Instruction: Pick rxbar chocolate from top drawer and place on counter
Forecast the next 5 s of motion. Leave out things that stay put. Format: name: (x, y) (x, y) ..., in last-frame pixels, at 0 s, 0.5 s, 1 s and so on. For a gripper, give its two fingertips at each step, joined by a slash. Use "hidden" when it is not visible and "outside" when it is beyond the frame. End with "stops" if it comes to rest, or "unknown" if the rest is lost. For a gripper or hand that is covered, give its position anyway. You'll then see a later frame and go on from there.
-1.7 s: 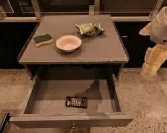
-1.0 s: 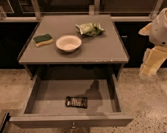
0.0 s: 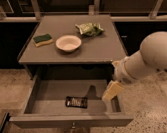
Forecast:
robot gripper with yellow fingers: (104, 101)/(112, 63) (103, 97)/(112, 61) (96, 101)/(105, 66) (88, 106)/(97, 73) (84, 107)/(92, 75) (79, 108)/(88, 77) (74, 108)/(84, 78) (71, 108)/(80, 79) (71, 109)/(80, 80) (70, 111)/(80, 82) (67, 113)/(78, 86)

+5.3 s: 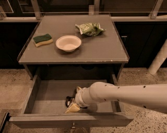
black rxbar chocolate bar: (76, 102) (76, 102) (76, 102) (76, 102) (76, 102) (76, 103) (76, 104) (78, 104) (78, 101) (77, 98) (76, 94)
robot gripper with yellow fingers: (65, 114)/(78, 87) (65, 114)/(77, 89) (65, 114)/(76, 90) (65, 114)/(76, 91) (64, 113)/(75, 92) (64, 110)/(73, 93) (67, 104)/(71, 95) (69, 104)/(73, 95) (69, 102)/(72, 92) (67, 99)/(71, 88) (66, 96)/(69, 84)

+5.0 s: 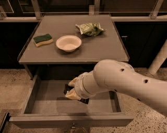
black rxbar chocolate bar: (76, 94) (79, 86) (85, 69) (88, 61) (89, 60) (94, 54) (99, 48) (100, 47) (100, 46) (99, 49) (98, 52)
robot gripper with yellow fingers: (66, 96)/(69, 84) (68, 88)/(70, 76) (75, 72)/(76, 60) (78, 64)/(79, 52) (78, 63)/(80, 51) (84, 55)/(85, 45) (90, 48)/(91, 39) (91, 47)/(93, 38) (92, 45)/(94, 37) (92, 50)/(96, 34) (93, 54)/(99, 30)

